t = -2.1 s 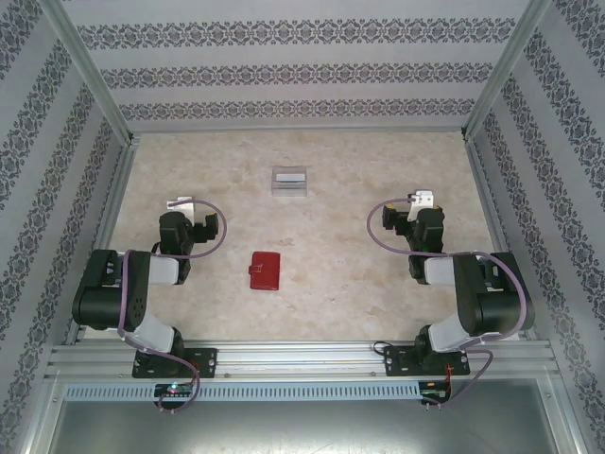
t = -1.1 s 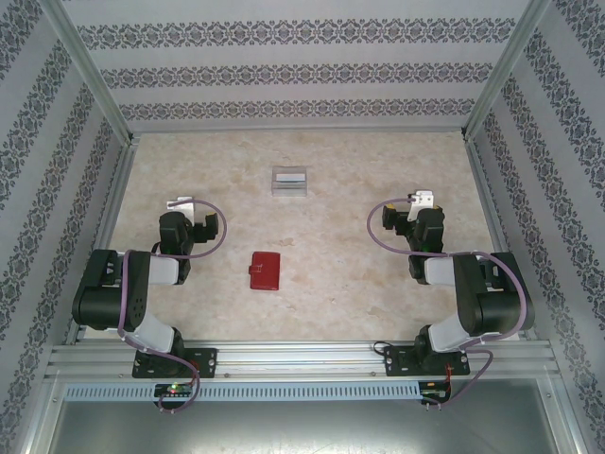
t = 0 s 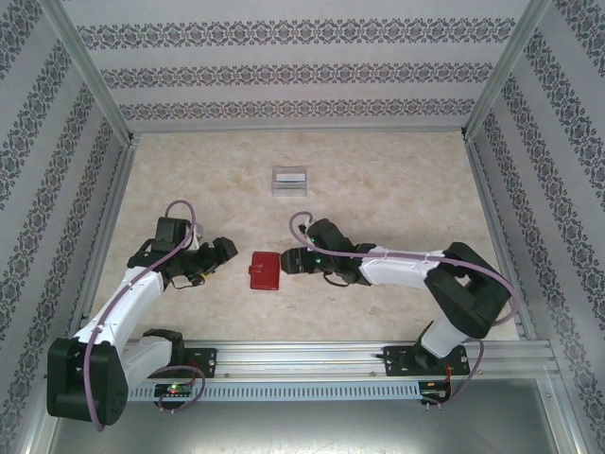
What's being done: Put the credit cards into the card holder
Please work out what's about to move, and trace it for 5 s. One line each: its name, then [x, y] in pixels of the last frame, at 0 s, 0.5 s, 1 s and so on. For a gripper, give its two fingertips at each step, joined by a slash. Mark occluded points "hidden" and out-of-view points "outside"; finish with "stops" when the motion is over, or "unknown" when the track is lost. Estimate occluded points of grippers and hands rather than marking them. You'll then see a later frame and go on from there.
red card holder wallet: [266, 270] [266, 270] [261, 270] [254, 271] [254, 271] [262, 264] [268, 264] hidden [313, 252] [307, 252] [305, 252]
robot's left gripper: [215, 269]/[235, 253] [240, 282]/[251, 273] [245, 287]/[253, 280] [240, 288]/[249, 281] [235, 285]/[244, 280] [250, 280]/[252, 278] [241, 260]/[257, 252] [250, 256]/[266, 246] [260, 259]/[278, 246] [275, 252]/[288, 248] [287, 253]/[299, 249]
robot's right gripper: [284, 260]/[303, 258] [272, 266]/[284, 269] [268, 270]/[277, 274] [264, 270]/[268, 272] [264, 271]/[273, 276] [263, 270]/[268, 273] [291, 266]/[294, 267] [323, 265]/[335, 263] [307, 258]/[327, 257] [322, 254]/[339, 259] [314, 248]/[328, 255]

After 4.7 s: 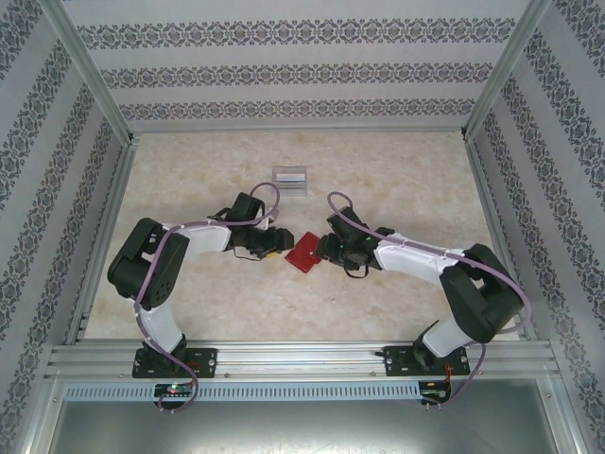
robot's left gripper: [282, 251]/[294, 247] [290, 256]/[299, 253] [295, 259]/[299, 257] [297, 254]/[297, 254] [296, 252]/[296, 252] [296, 252]/[296, 251] [288, 256]/[301, 249] [280, 255]/[299, 243] [278, 254]/[296, 240] [274, 255]/[291, 244] [273, 254]/[291, 243]
robot's right gripper: [321, 252]/[336, 258] [313, 245]/[321, 250] [313, 241]/[316, 243] [313, 240]/[323, 244] [302, 245]/[312, 246] [306, 243]/[312, 243] [328, 240]/[329, 241] [313, 236]/[314, 236] [302, 230]/[302, 230] [308, 233]/[309, 233] [318, 240]/[333, 244]

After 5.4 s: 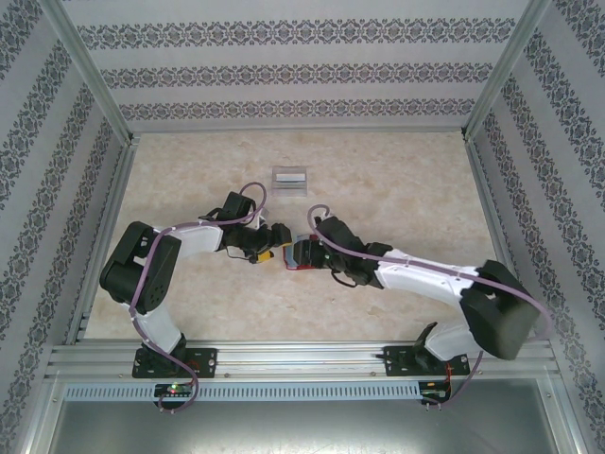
robot's left gripper: [274, 255]/[292, 243] [273, 254]/[292, 242] [263, 250]/[286, 238] [261, 249]/[278, 243] [265, 248]/[280, 241] [275, 244]/[277, 243] [280, 244]/[281, 244] stops
robot's right gripper: [298, 250]/[316, 250] [287, 257]/[313, 256] [292, 257]/[312, 257] [294, 255]/[313, 255] [294, 254]/[312, 254] [293, 254]/[312, 254] [294, 249]/[318, 251] [286, 247]/[310, 248] [285, 253]/[308, 254] stops

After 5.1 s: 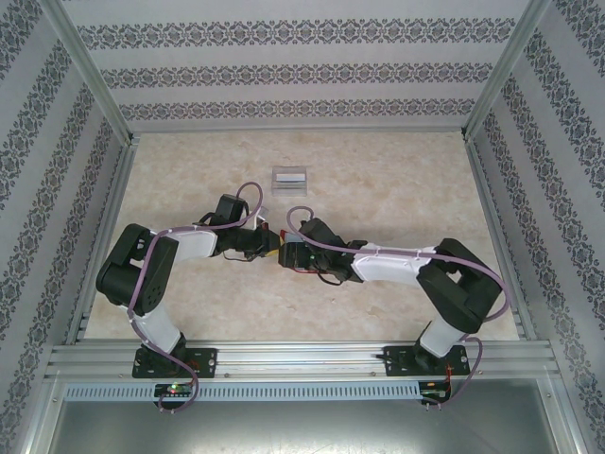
robot's left gripper: [284, 247]/[284, 247] [284, 247]/[284, 247] [284, 248]/[284, 248] [283, 250]/[283, 250] [281, 250]/[283, 249] [262, 255]/[279, 245] [228, 244]/[249, 232] [215, 232]/[239, 221] [217, 233]/[240, 222] [217, 234]/[240, 223] [222, 234]/[245, 223]
robot's right gripper: [284, 254]/[307, 256] [286, 257]/[308, 258] [291, 257]/[312, 259] [316, 246]/[338, 252] [299, 248]/[311, 250] [290, 253]/[317, 251] [284, 260]/[312, 256] [283, 250]/[315, 247] [285, 253]/[315, 250] [285, 258]/[316, 252] [302, 218]/[335, 216]

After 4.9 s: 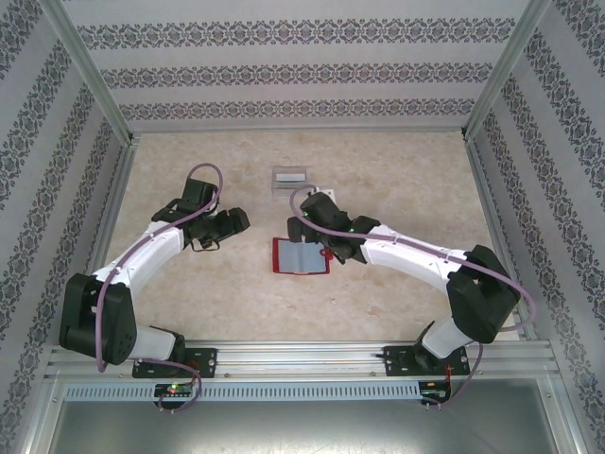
clear plastic card stand: [289, 181] [289, 181] [289, 181] [289, 181] [290, 180] [291, 180] [293, 180] [297, 184] [304, 189] [310, 194] [313, 196]
robot's left gripper: [221, 235]/[244, 225] [235, 210]/[254, 199] [264, 197]/[279, 187] [270, 199]/[282, 188] [275, 203]/[284, 193] [273, 196]/[283, 184] [277, 196]/[285, 186] [282, 191]/[283, 190] [294, 197]/[294, 197] [295, 193]/[297, 192] [288, 191]/[297, 185]
robot's right gripper: [296, 225]/[329, 222] [325, 193]/[356, 197] [350, 208]/[379, 214] [353, 207]/[382, 214] [351, 205]/[379, 212] [350, 206]/[378, 213] [351, 206]/[379, 212] [350, 206]/[379, 212] [342, 198]/[369, 203] [324, 198]/[351, 200] [316, 193]/[342, 193]

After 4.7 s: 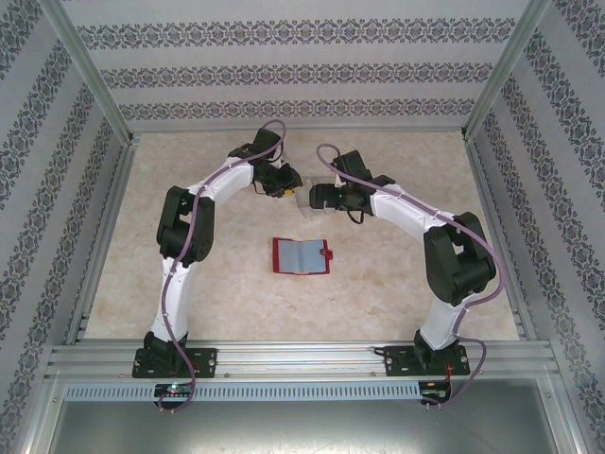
clear plastic card stand: [313, 196] [313, 195] [314, 195] [316, 195] [321, 194] [327, 193] stops
robot's left gripper: [294, 191]/[300, 188] [264, 187]/[273, 177] [231, 198]/[243, 184] [221, 206]/[236, 193] [221, 206]/[236, 194] [221, 206]/[236, 194] [222, 207]/[237, 195] [223, 208]/[238, 196] [224, 209]/[238, 197] stops
robot's right gripper: [317, 199]/[344, 200] [307, 190]/[335, 187] [310, 198]/[336, 191] [314, 190]/[338, 183] [323, 189]/[330, 185] [326, 188]/[327, 188] [317, 191]/[330, 186] [323, 187]/[341, 179] [327, 186]/[342, 176] [330, 183]/[331, 182] [331, 178]/[332, 177]

